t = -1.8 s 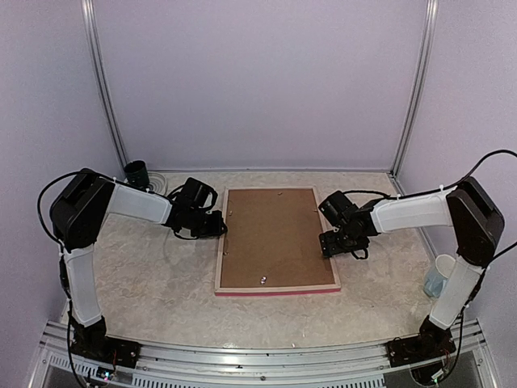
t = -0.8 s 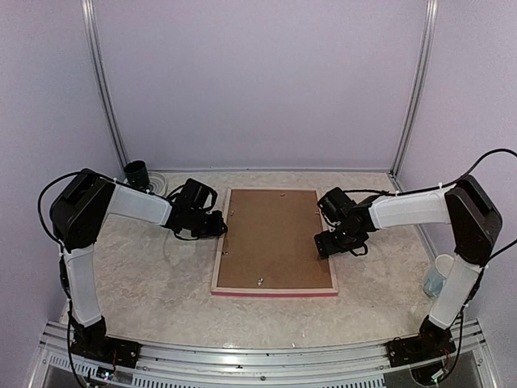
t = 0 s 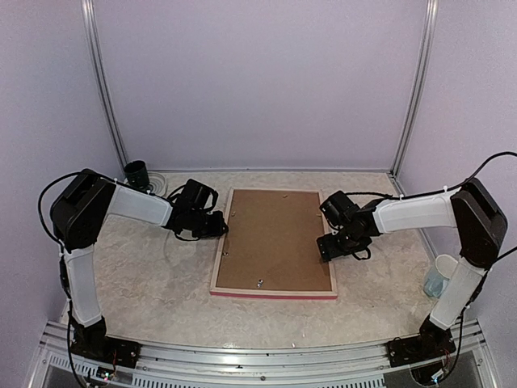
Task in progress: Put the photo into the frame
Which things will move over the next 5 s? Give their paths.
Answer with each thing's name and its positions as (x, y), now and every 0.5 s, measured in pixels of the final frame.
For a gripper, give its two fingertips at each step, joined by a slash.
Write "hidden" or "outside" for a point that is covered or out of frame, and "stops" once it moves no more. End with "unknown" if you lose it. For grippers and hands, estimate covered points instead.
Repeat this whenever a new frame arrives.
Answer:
robot's left gripper: (222, 231)/(227, 231) (223, 231)/(227, 231) (222, 231)/(227, 231) (223, 231)/(227, 230) (223, 231)/(227, 230) (224, 231)/(228, 230) (214, 228)/(229, 225) (248, 250)/(262, 261) (289, 290)/(293, 309) (290, 298)/(291, 313) (290, 298)/(291, 306)
robot's right gripper: (324, 254)/(349, 246) (324, 252)/(349, 245) (324, 252)/(348, 245) (326, 253)/(350, 246) (327, 256)/(351, 249) (326, 260)/(349, 253) (326, 261)/(349, 253) (328, 261)/(352, 253) stops

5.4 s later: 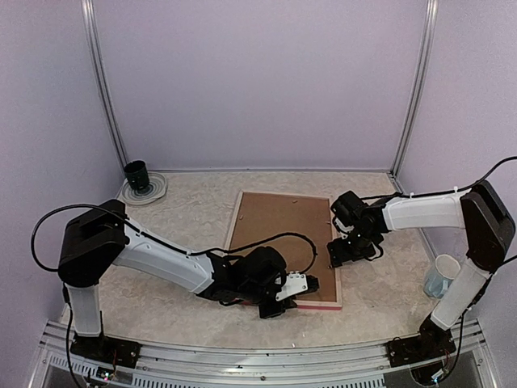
wooden picture frame with brown backing: (281, 248) (281, 247) (276, 246) (275, 246) (275, 246) (275, 246) (275, 245) (272, 245) stops
robot's left gripper: (293, 299)/(294, 305) (296, 297)/(297, 303) (296, 296)/(297, 301) (296, 295)/(297, 300) (296, 295)/(297, 300) (296, 295)/(297, 300) (296, 295)/(297, 300) (295, 294)/(297, 298) (295, 294)/(296, 298) (295, 294)/(296, 298) (285, 278)/(291, 294)
robot's right gripper: (332, 263)/(355, 256) (334, 264)/(357, 258) (331, 252)/(355, 246) (326, 251)/(349, 245) (329, 253)/(352, 248) (328, 256)/(351, 250) (329, 258)/(352, 250) (324, 251)/(346, 243) (324, 253)/(347, 246) (325, 253)/(348, 246) (326, 240)/(349, 235)

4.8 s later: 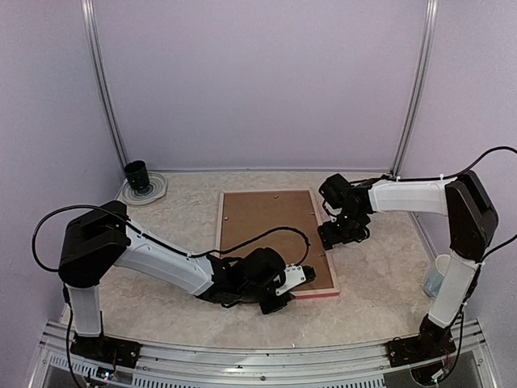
wooden picture frame with brown backing: (271, 243) (271, 243) (271, 243) (271, 243) (271, 243) (271, 243) (271, 244) (271, 245) (272, 250) (277, 259) (278, 259)
robot's left gripper: (289, 287)/(293, 298) (277, 245)/(291, 265) (207, 214)/(224, 216) (211, 236)/(227, 236) (216, 238)/(224, 238) (217, 236)/(223, 236) (218, 236)/(223, 235) (218, 235)/(223, 235) (221, 237)/(225, 237) (221, 249)/(231, 248) (219, 217)/(233, 214)
robot's right gripper: (325, 246)/(348, 239) (320, 220)/(343, 216) (312, 215)/(334, 211) (312, 214)/(333, 211) (314, 217)/(334, 213) (317, 216)/(336, 213) (317, 214)/(337, 211) (314, 222)/(334, 220) (318, 231)/(338, 230) (321, 234)/(338, 233) (316, 227)/(333, 226)

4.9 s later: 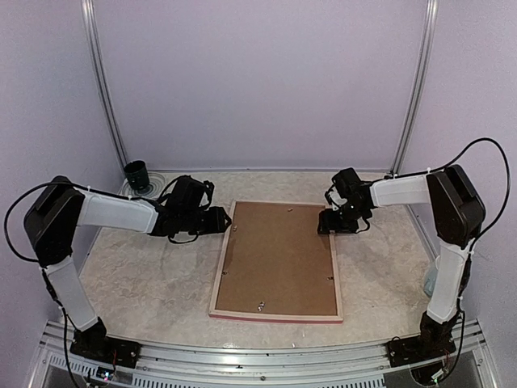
robot's left gripper: (216, 224)/(230, 222) (223, 228)/(236, 227) (223, 232)/(236, 232) (222, 229)/(234, 228) (223, 228)/(235, 227) (225, 227)/(234, 226) (226, 227)/(233, 227) (226, 227)/(232, 226) (222, 229)/(230, 229) stops
robot's right gripper: (319, 231)/(336, 231) (317, 226)/(334, 226) (325, 233)/(342, 233) (327, 241)/(345, 241) (327, 240)/(344, 240) (327, 240)/(344, 240) (327, 240)/(344, 240) (327, 239)/(344, 239) (327, 239)/(344, 239) (326, 240)/(343, 239) (324, 244)/(339, 243)

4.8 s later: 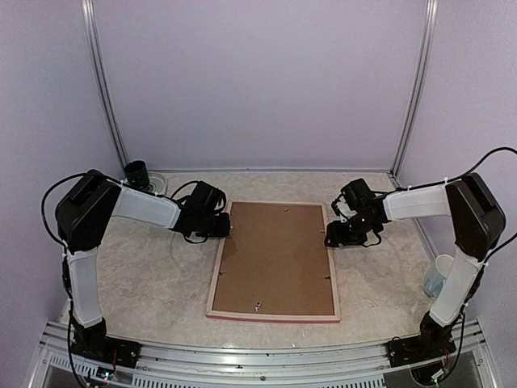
robot's left gripper: (223, 229)/(227, 229) (223, 229)/(227, 229) (218, 229)/(228, 229) (217, 229)/(227, 228) (216, 228)/(228, 227) (211, 229)/(223, 229) (206, 220)/(223, 219) (199, 238)/(224, 239) (197, 234)/(222, 232) (209, 239)/(224, 239) (220, 239)/(225, 238)
robot's right gripper: (325, 243)/(341, 242) (323, 245)/(333, 244) (324, 244)/(330, 243) (324, 244)/(330, 243) (324, 243)/(329, 243) (323, 242)/(328, 242) (322, 243)/(331, 243) (321, 235)/(339, 233) (306, 193)/(325, 190) (292, 199)/(310, 191) (288, 204)/(306, 195)

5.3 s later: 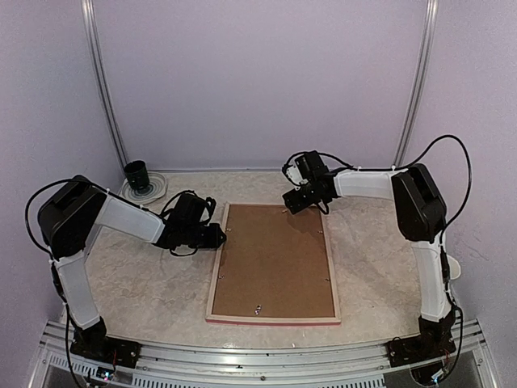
robot's right gripper: (286, 206)/(304, 196) (285, 213)/(303, 201) (286, 214)/(305, 202) (290, 216)/(308, 205) (291, 213)/(309, 203) stops

